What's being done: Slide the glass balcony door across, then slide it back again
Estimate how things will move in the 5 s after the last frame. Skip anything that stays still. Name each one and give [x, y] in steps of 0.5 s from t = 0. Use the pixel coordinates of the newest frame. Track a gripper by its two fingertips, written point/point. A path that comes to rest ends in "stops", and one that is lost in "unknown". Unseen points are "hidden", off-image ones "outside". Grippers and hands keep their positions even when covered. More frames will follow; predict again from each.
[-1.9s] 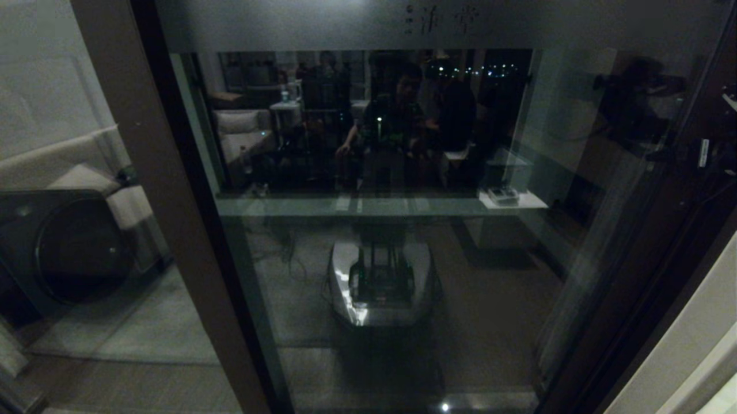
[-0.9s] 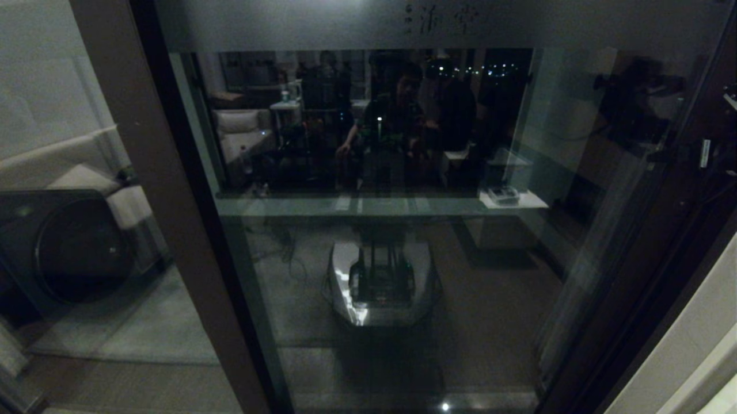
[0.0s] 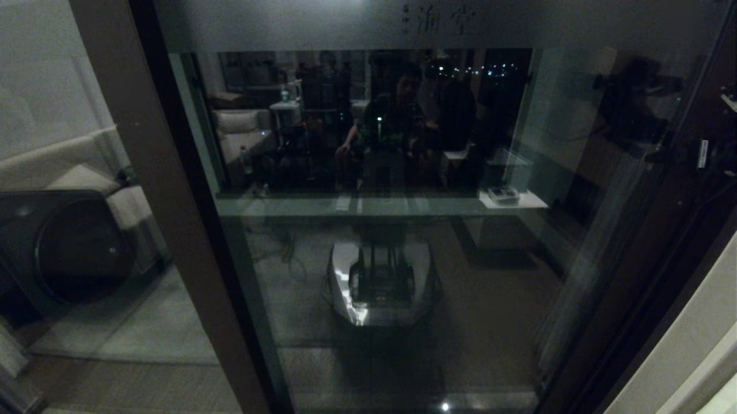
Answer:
sliding glass door: [421, 195] [415, 195] [407, 195] [404, 195] [403, 195] [401, 195] [397, 195] [389, 195] [383, 195] stops
robot's right gripper: [660, 151]/[662, 151] [655, 152]/[657, 152] [651, 152]/[653, 152] [648, 153]/[650, 153] [644, 156]/[645, 156] [642, 156]/[643, 157] [639, 157]/[640, 157] [633, 158]/[635, 158] [630, 159]/[631, 159] [637, 160]/[639, 160] [658, 156]/[659, 156]

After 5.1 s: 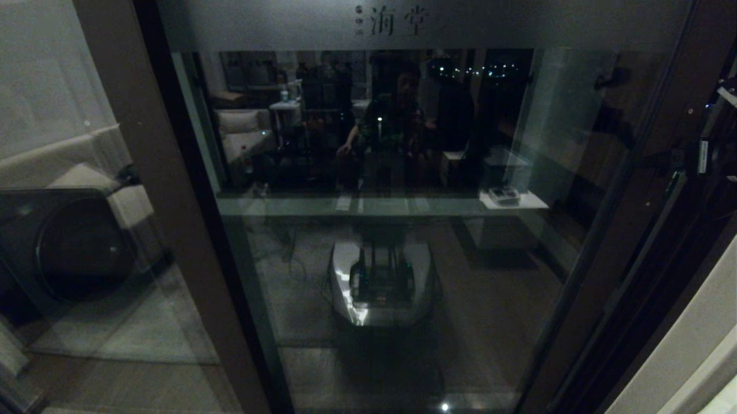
robot's right gripper: [661, 155]/[663, 155] [698, 137]/[700, 137] [719, 131]/[721, 132] [733, 130]/[735, 130] [730, 133]/[732, 134] [731, 133]/[733, 133] [733, 133]/[735, 133] [724, 131]/[727, 131] [705, 124]/[707, 124] [690, 128]/[692, 129] [676, 129]/[678, 129]

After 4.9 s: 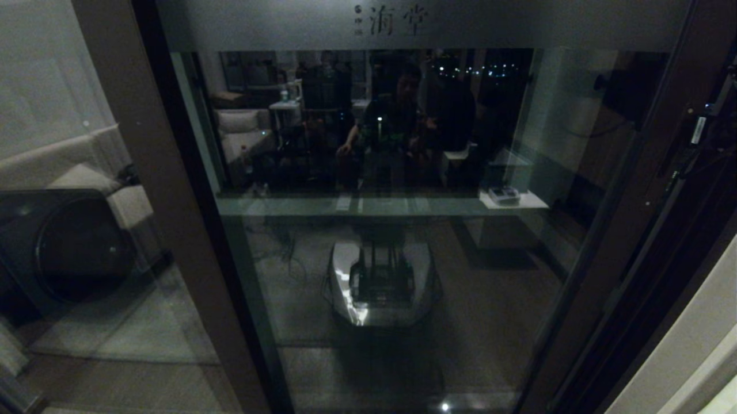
sliding glass door: [382, 195] [380, 195] [378, 195] [375, 195] [364, 195] [356, 195] [349, 195] [341, 195] [332, 195] [323, 195] [314, 195]
robot's right gripper: [679, 129]/[681, 129] [670, 130]/[671, 130] [666, 131]/[667, 132] [662, 131]/[664, 132] [659, 130]/[661, 131] [651, 132]/[652, 132] [642, 133]/[644, 133] [635, 133]/[637, 133] [629, 133]/[631, 133] [621, 133]/[623, 133] [611, 133]/[613, 133]

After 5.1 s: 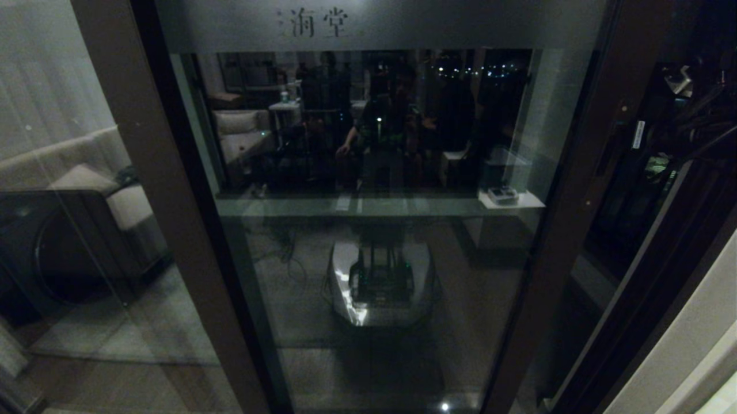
sliding glass door: [313, 195] [305, 195] [296, 195] [291, 195] [282, 195] [272, 195] [264, 195] [255, 195] [246, 195] [238, 195] [235, 195]
robot's right gripper: [610, 133]/[612, 133] [603, 134]/[605, 134] [595, 135]/[597, 135] [589, 135]/[590, 136] [584, 135]/[586, 135] [575, 135]/[577, 135] [563, 134]/[565, 134] [552, 135]/[553, 135] [546, 136]/[547, 136] [537, 134]/[539, 135] [535, 137]/[537, 137]

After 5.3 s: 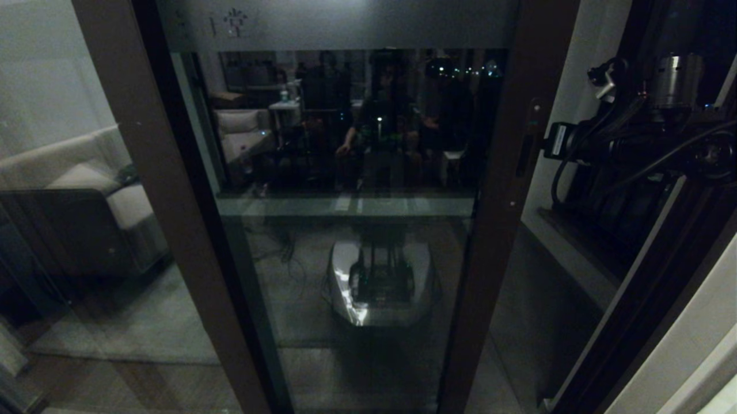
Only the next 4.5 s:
sliding glass door: [233, 195] [229, 195] [218, 195] [209, 195] [201, 195] [191, 195] [180, 195] [172, 195] [166, 195] [157, 195]
robot's right gripper: [539, 133]/[540, 134] [525, 133]/[527, 133] [513, 142]/[515, 142] [505, 143]/[507, 143] [488, 144]/[489, 144] [473, 149]/[474, 149] [458, 151]/[460, 151] [445, 149]/[447, 149] [431, 153]/[433, 153] [420, 158]/[422, 158]

